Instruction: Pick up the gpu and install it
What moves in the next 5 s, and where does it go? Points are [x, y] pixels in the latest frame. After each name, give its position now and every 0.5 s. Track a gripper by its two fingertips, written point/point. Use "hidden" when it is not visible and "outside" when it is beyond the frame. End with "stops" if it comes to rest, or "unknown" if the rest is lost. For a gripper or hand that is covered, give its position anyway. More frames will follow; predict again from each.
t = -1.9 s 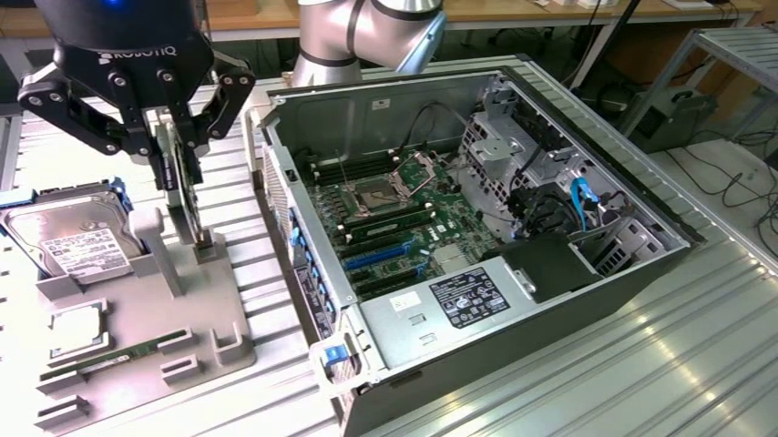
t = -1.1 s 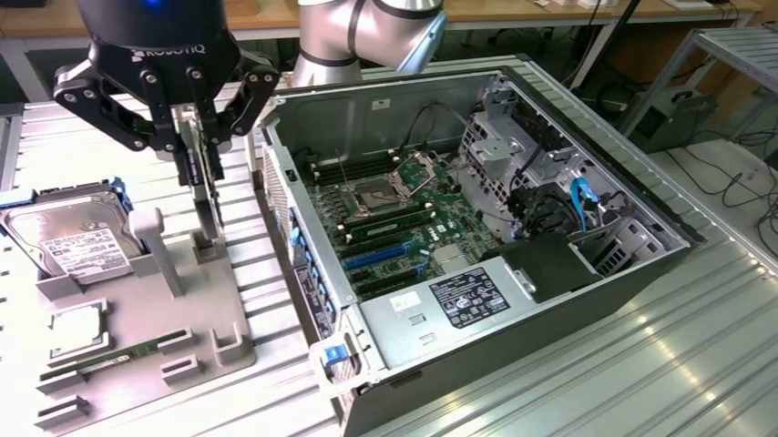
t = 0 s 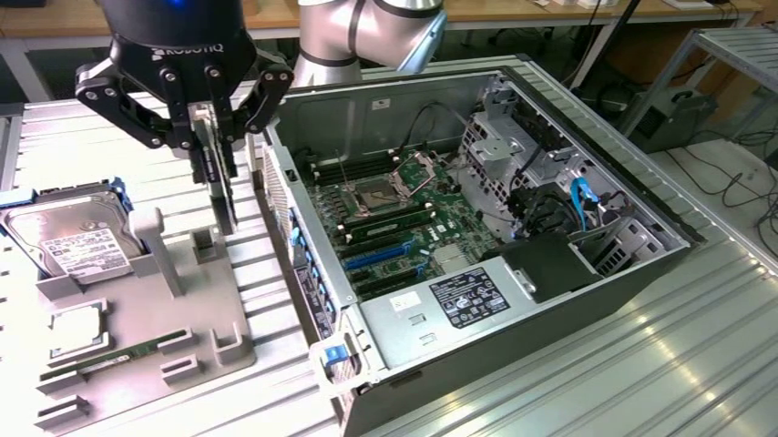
graphics card with black fan: [216, 170] [228, 168] [239, 166] [250, 164] [261, 162] [269, 160] [278, 158] [288, 156] [299, 154] [310, 152] [321, 150]
gripper: [229, 173]/[206, 177] [236, 171]/[214, 175] [248, 169]/[226, 173] [261, 166]/[239, 171] [271, 165]/[250, 169] [279, 163]/[258, 167] [287, 161]/[267, 166] [295, 160]/[275, 164] [303, 159]/[283, 162] [315, 156]/[295, 160] [325, 155]/[306, 158]

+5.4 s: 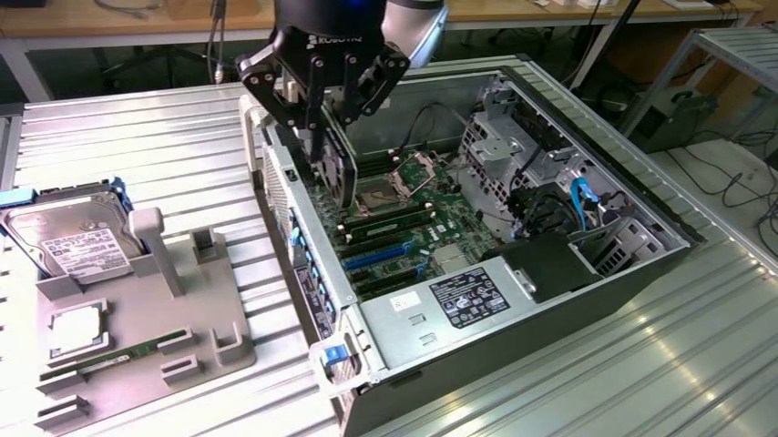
graphics card with black fan: [329, 148] [343, 145] [356, 143] [369, 140] [381, 138] [392, 136] [398, 135] [405, 133] [411, 132] [417, 131] [423, 129]
gripper: [333, 153]/[315, 157] [349, 150]/[331, 154] [360, 148]/[342, 152] [372, 146]/[354, 149] [383, 144]/[367, 147] [394, 142]/[377, 145] [400, 141]/[384, 144] [406, 140]/[389, 143] [412, 139]/[396, 142] [418, 138]/[402, 141] [423, 137]/[407, 140]

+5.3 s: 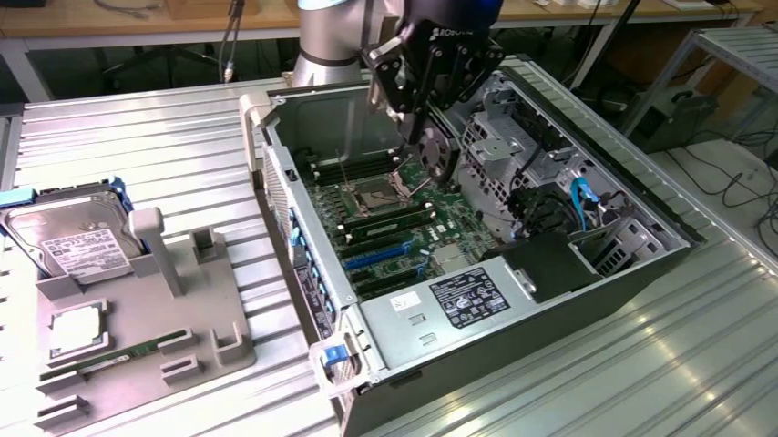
graphics card with black fan: [427, 129] [436, 126] [451, 123] [466, 120] stops
gripper: [426, 136]/[411, 139] [433, 135]/[418, 138] [446, 132]/[432, 135] [466, 129]/[452, 132] stops

